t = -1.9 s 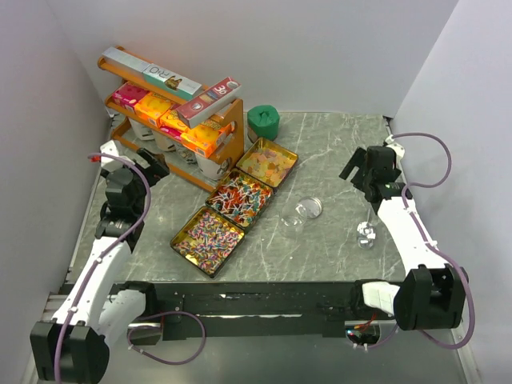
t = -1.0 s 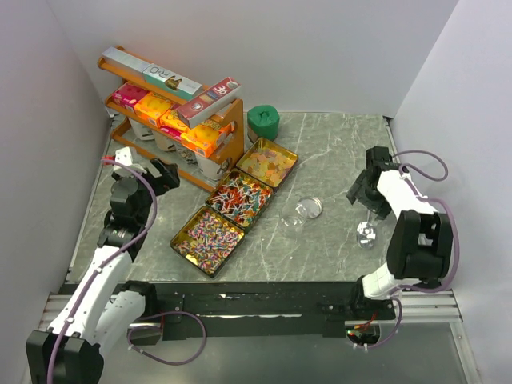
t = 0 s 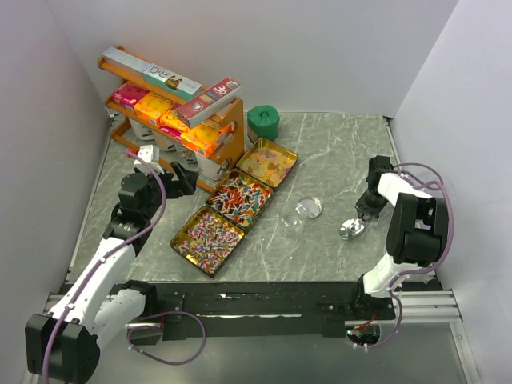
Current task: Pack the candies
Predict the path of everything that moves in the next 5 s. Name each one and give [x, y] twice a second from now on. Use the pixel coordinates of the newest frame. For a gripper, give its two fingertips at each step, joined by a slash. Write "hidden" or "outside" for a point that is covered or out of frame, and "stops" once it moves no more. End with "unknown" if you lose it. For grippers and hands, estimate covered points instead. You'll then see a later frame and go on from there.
metal scoop: [354, 227] [350, 196] [306, 176] [292, 173] [281, 182] [271, 200] [264, 231] [259, 243] [260, 243] [260, 240] [261, 225]
robot's left gripper: [173, 174]/[197, 172] [199, 174]/[220, 178] [247, 165]/[266, 177] [271, 175]/[284, 183] [275, 185]/[275, 185] [258, 200]/[258, 200] [252, 230]/[252, 230] [247, 243]/[247, 243] [247, 244]/[247, 244] [248, 240]/[248, 240] [222, 191]/[238, 206]
robot's right gripper: [363, 219]/[363, 219] [361, 189]/[361, 189] [318, 157]/[318, 157] [301, 154]/[301, 154] [299, 159]/[306, 162] [291, 170]/[311, 156] [279, 208]/[284, 192] [284, 240]/[287, 219] [281, 245]/[283, 230] [278, 243]/[279, 242] [278, 231]/[278, 230]

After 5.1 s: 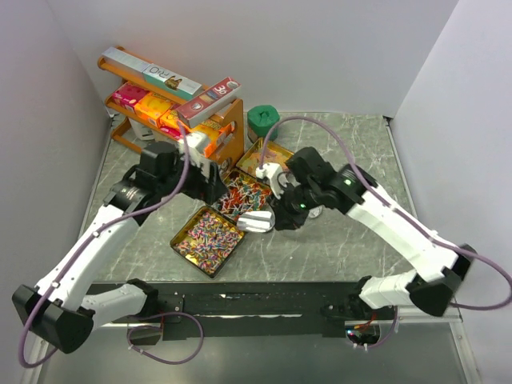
metal scoop: [261, 222] [261, 197] [257, 187] [252, 191] [249, 194] [248, 196] [247, 197] [247, 197] [246, 198] [247, 199] [243, 200]
robot's left gripper: [207, 180]/[229, 190] [180, 186]/[207, 183] [185, 190]/[205, 186] [193, 188]/[205, 184] [202, 192]/[213, 189] [204, 203]/[212, 201] [209, 202]/[211, 202] stops
robot's right gripper: [277, 227]/[277, 226] [269, 196]/[270, 196] [279, 193]/[279, 192] [276, 191]/[277, 190] [275, 190]/[275, 189] [273, 194]/[273, 193] [270, 198]/[271, 197] [265, 197]/[265, 197] [263, 195]/[263, 194] [272, 196]/[272, 195] [259, 196]/[259, 195]

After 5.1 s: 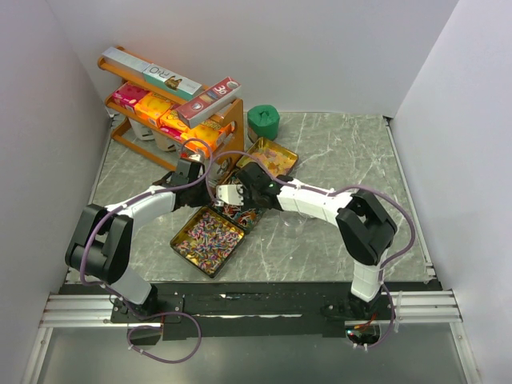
metal scoop: [242, 201] [239, 203] [238, 203] [240, 199] [240, 191] [243, 183] [261, 184] [291, 197] [305, 215] [309, 222] [308, 226]
robot's left gripper: [209, 201]/[210, 201] [208, 201]/[210, 201] [208, 201]/[210, 201] [208, 201]/[210, 201] [208, 201]/[209, 201] [205, 199]/[212, 198] [202, 193]/[219, 190] [198, 186]/[222, 183] stops
robot's right gripper: [258, 197]/[257, 196] [244, 204]/[244, 203] [246, 209]/[246, 208] [253, 206]/[253, 205] [258, 203]/[258, 202] [258, 193]/[259, 193] [277, 197]/[278, 197] [304, 214]/[305, 214] [317, 232]/[318, 232] [322, 240]/[323, 240] [323, 242]/[323, 242]

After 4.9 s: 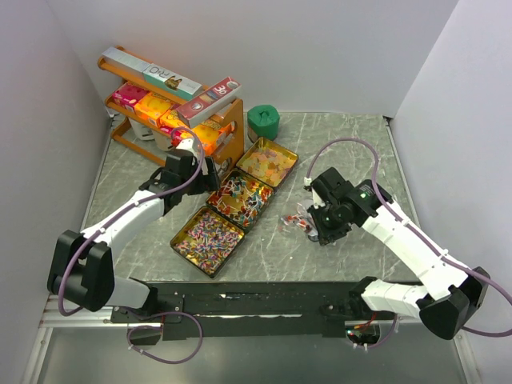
metal scoop: [308, 226] [308, 227] [293, 211] [274, 195] [264, 188] [264, 187] [262, 185] [251, 182] [247, 183] [242, 191] [239, 194]
robot's left gripper: [196, 185]/[220, 181] [197, 185]/[221, 182] [200, 187]/[224, 185] [217, 183]/[238, 186] [238, 183]/[254, 187] [245, 180]/[257, 187] [230, 175]/[250, 182] [193, 173]/[218, 173] [181, 188]/[198, 184] [195, 201]/[207, 196] [200, 200]/[211, 196]
robot's right gripper: [323, 242]/[323, 242] [322, 241]/[323, 241] [318, 234]/[319, 234] [288, 200]/[289, 200] [279, 198]/[279, 197] [282, 196]/[282, 195] [277, 188]/[277, 187] [268, 185]/[268, 184] [266, 188]/[266, 187] [261, 185]/[261, 184] [255, 187]/[255, 186]

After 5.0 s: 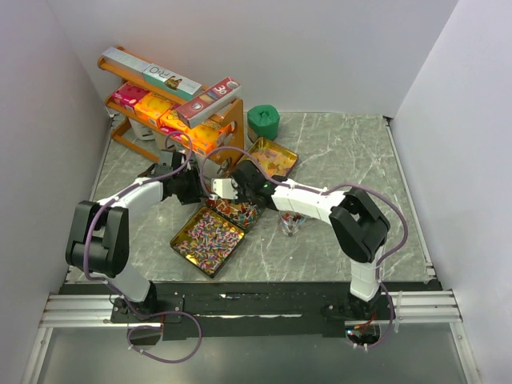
metal scoop: [238, 194] [240, 197] [241, 199] [242, 201] [238, 202] [235, 204] stops
robot's right gripper: [254, 187]/[254, 187] [252, 192]/[252, 191] [260, 190]/[260, 189] [260, 195]/[260, 194] [252, 200]/[252, 200] [245, 207]/[245, 206] [245, 210]/[245, 209] [247, 210]/[247, 209] [251, 206]/[251, 205] [245, 210]/[245, 210] [243, 215]/[243, 215]

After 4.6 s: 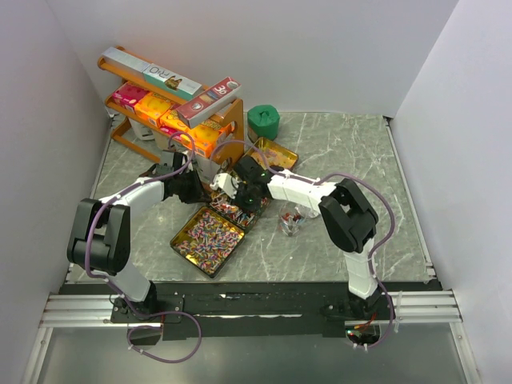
metal scoop: [233, 205] [232, 205] [231, 204] [231, 200] [233, 198] [238, 196] [244, 193] [254, 189] [278, 195] [295, 206] [299, 215]
robot's left gripper: [207, 200]/[210, 199] [207, 199]/[209, 198] [207, 199]/[209, 198] [207, 199]/[210, 198] [208, 199]/[210, 198] [208, 198]/[210, 198] [208, 198]/[210, 197] [205, 192]/[213, 189] [197, 187]/[215, 181] [185, 200]/[207, 192] [180, 192]/[203, 183]
robot's right gripper: [245, 212]/[245, 211] [243, 216]/[243, 216] [244, 215]/[244, 214] [248, 210]/[248, 210] [252, 209]/[252, 208] [256, 208]/[256, 207] [262, 203]/[262, 202] [272, 202]/[272, 202] [293, 210]/[293, 209] [313, 229]/[313, 228] [311, 232]/[312, 232]

